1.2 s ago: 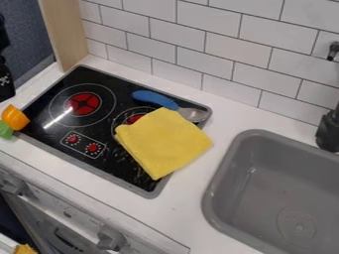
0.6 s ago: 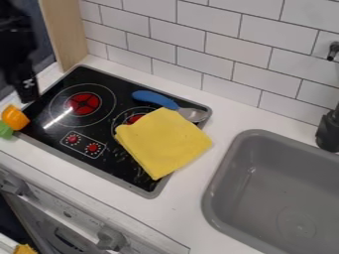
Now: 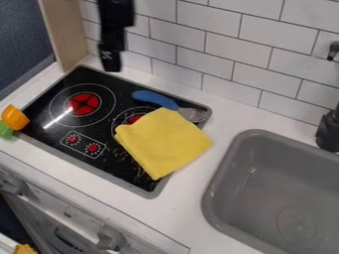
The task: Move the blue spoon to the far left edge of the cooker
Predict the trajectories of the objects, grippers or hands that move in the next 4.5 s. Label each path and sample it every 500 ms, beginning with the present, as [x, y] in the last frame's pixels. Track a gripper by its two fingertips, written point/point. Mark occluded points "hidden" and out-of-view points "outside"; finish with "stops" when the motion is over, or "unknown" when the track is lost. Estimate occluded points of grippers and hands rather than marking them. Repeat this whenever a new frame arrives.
blue-handled spoon: [169, 106] [169, 106] [169, 106] [170, 106] [168, 99] [130, 82] [71, 62] [55, 77] [52, 83] [53, 87]
black robot gripper: [112, 71]/[114, 53] [133, 90]/[145, 74] [141, 104]/[158, 90] [146, 108]/[160, 97] [145, 100]/[154, 91] [111, 86]/[114, 78] [61, 75]/[55, 66] [48, 89]/[39, 79] [47, 96]/[35, 87] [52, 101]/[34, 90]

